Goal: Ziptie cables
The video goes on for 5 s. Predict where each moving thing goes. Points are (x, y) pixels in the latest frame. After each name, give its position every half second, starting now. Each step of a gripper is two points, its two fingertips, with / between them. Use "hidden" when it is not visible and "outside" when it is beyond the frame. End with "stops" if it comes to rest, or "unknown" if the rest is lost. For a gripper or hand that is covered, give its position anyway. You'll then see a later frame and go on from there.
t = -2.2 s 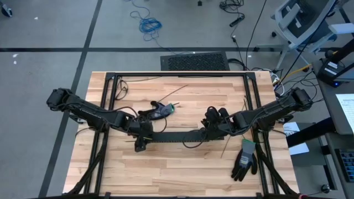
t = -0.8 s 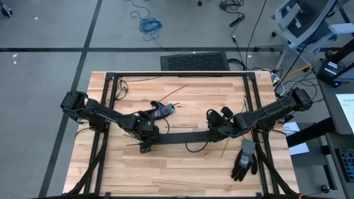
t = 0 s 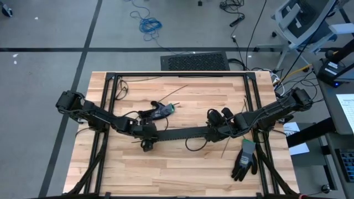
robot's left gripper: (154, 132)/(156, 141) (157, 132)/(158, 140) (155, 133)/(156, 141) (156, 133)/(156, 141) (156, 132)/(156, 141) (156, 132)/(157, 141) (157, 132)/(157, 140) (157, 131)/(158, 140) (158, 132)/(158, 141) (165, 132)/(165, 143) (145, 116)/(146, 125)
robot's right gripper: (206, 122)/(208, 120) (206, 123)/(207, 122) (229, 123)/(229, 123) (235, 122)/(235, 122) (242, 126)/(242, 126) (227, 129)/(227, 129) (216, 128)/(216, 128) (226, 126)/(226, 126) (221, 124)/(221, 124) (221, 125)/(221, 125) (224, 123)/(224, 123)

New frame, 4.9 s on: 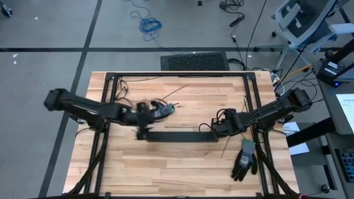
thin black zip tie: (228, 140) (228, 140) (227, 140) (222, 141) (220, 142) (220, 142) (220, 143) (220, 143) (220, 143) (225, 143) (231, 143)
robot's left gripper: (154, 116)/(154, 127) (138, 127)/(138, 128) (140, 130)/(140, 130) (140, 132)/(140, 132) (140, 132)/(140, 132) (140, 132)/(140, 132) (141, 132)/(141, 132) (145, 136)/(145, 136) (147, 139)/(147, 139) (138, 135)/(138, 135) (147, 119)/(147, 119)
robot's right gripper: (224, 124)/(224, 124) (233, 123)/(233, 123) (233, 137)/(233, 137) (225, 137)/(225, 137) (223, 132)/(223, 132) (219, 137)/(219, 137) (217, 139)/(217, 139) (217, 139)/(217, 139) (217, 139)/(217, 139) (219, 138)/(219, 138) (234, 138)/(234, 138)

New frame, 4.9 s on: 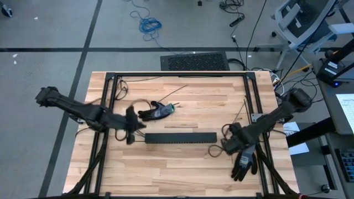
robot's left gripper: (146, 127)/(146, 127) (142, 111)/(142, 111) (144, 114)/(144, 114) (144, 103)/(144, 103) (140, 94)/(140, 94) (141, 94)/(141, 94) (141, 95)/(141, 95) (143, 102)/(143, 102) (144, 118)/(144, 118) (145, 121)/(145, 121) (145, 121)/(145, 121)
robot's right gripper: (235, 141)/(235, 141) (230, 115)/(230, 115) (238, 106)/(238, 106) (232, 105)/(232, 105) (231, 122)/(231, 122) (225, 129)/(225, 129) (225, 108)/(225, 108) (228, 94)/(228, 94) (237, 86)/(237, 86) (234, 89)/(234, 89) (230, 93)/(230, 93)

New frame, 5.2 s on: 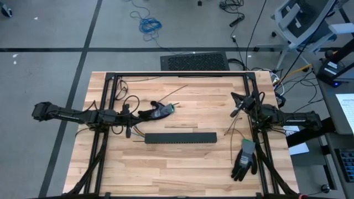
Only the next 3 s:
robot's right gripper: (231, 93)/(231, 93) (222, 114)/(222, 114) (222, 118)/(222, 118) (222, 118)/(222, 118) (222, 118)/(222, 118) (223, 125)/(223, 125) (223, 125)/(223, 125)

